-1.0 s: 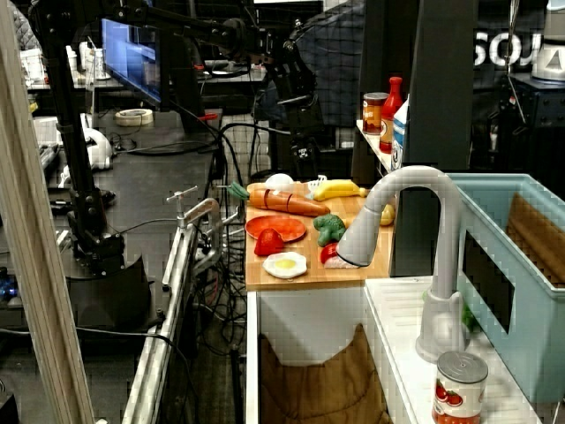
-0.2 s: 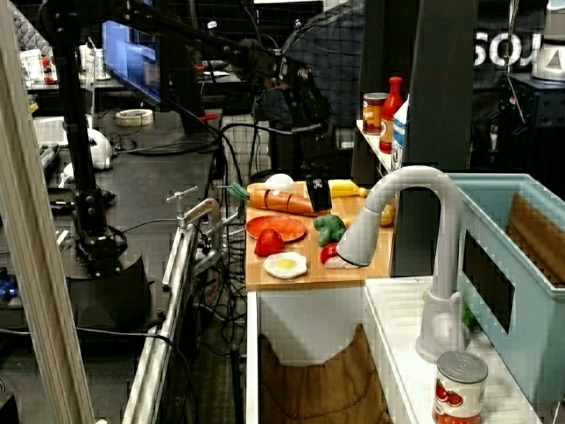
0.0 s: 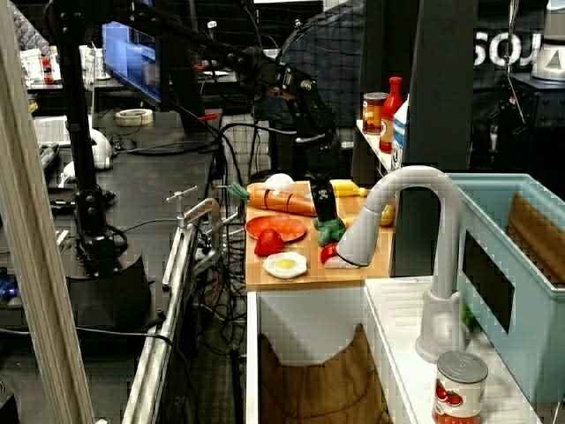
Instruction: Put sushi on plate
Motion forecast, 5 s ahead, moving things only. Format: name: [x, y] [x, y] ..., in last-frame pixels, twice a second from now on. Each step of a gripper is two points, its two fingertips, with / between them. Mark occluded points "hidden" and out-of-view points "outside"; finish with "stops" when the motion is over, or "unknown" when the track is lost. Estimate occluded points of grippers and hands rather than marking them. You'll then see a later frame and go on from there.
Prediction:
red and white toy sushi: [342, 256] [342, 256] [342, 256] [342, 256] [342, 256] [339, 256] [329, 254] [329, 251] [335, 235] [333, 172] [275, 155]
black robot gripper: [328, 220]/[327, 202] [335, 239]/[334, 219] [344, 245]/[343, 224] [351, 243]/[348, 224] [333, 256]/[333, 234] [320, 262]/[322, 240] [311, 259]/[314, 240] [310, 255]/[313, 245] [316, 236]/[318, 227] [314, 171]/[316, 164] [258, 153]/[261, 147]

